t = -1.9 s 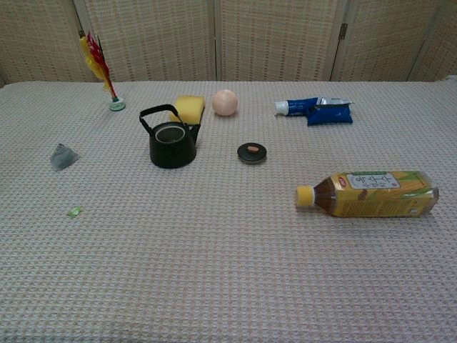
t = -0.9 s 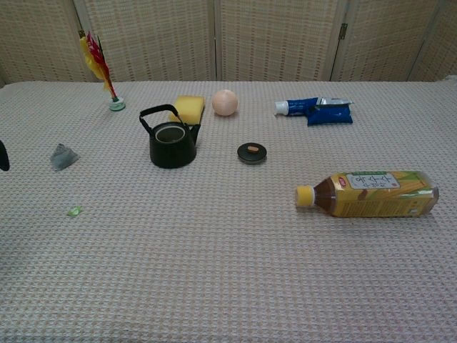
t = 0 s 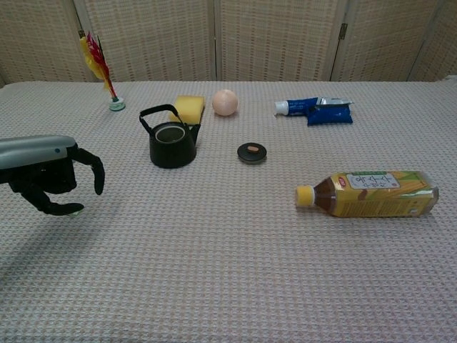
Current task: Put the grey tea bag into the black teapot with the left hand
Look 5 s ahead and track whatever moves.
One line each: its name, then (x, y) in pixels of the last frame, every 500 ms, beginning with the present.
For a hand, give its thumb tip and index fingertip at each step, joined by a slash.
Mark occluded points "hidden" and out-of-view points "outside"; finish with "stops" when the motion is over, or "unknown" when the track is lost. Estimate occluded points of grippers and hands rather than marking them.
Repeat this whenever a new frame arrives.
grey tea bag: hidden (64, 157) (64, 157) (64, 157) (64, 157) (64, 157) (64, 157) (64, 157) (64, 155) (98, 160) (136, 154)
left robot hand: (83, 207)/(99, 194) (77, 214)/(93, 201) (73, 216)/(88, 204) (71, 218)/(85, 207) (72, 218)/(85, 207) (75, 217)/(84, 208) (76, 216)/(80, 209) (72, 207)/(76, 200) (67, 178)/(72, 170) (77, 124)/(82, 116) (104, 74)/(108, 67)

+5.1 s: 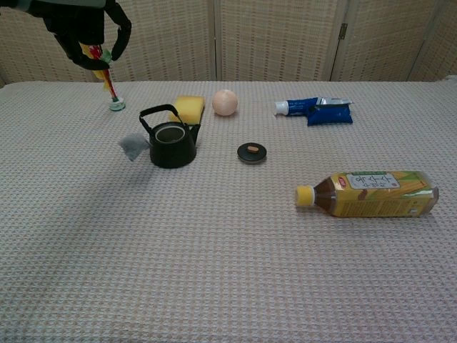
grey tea bag: (134, 146) (174, 127) (131, 113) (164, 120) (171, 130) (166, 134) stops
left robot hand: (109, 66)/(114, 59) (141, 34)/(146, 27) (152, 35)/(156, 28) (157, 44)/(160, 38) (153, 61)/(157, 55) (149, 100)/(154, 94) (144, 146)/(176, 123) (144, 131)/(183, 109) (154, 123)/(186, 119) (153, 134)/(184, 130) (148, 138)/(177, 135)

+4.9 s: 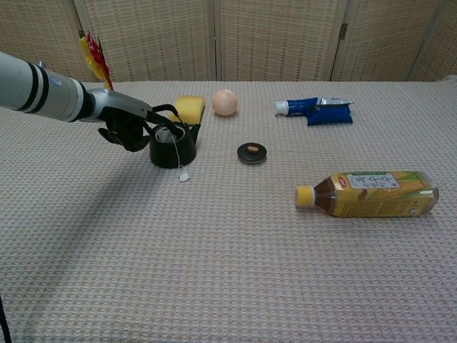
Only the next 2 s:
left robot hand: (149, 138)/(179, 135) (142, 139)/(171, 137) (140, 142)/(169, 137) (142, 128)/(174, 123) (123, 103)/(159, 81)

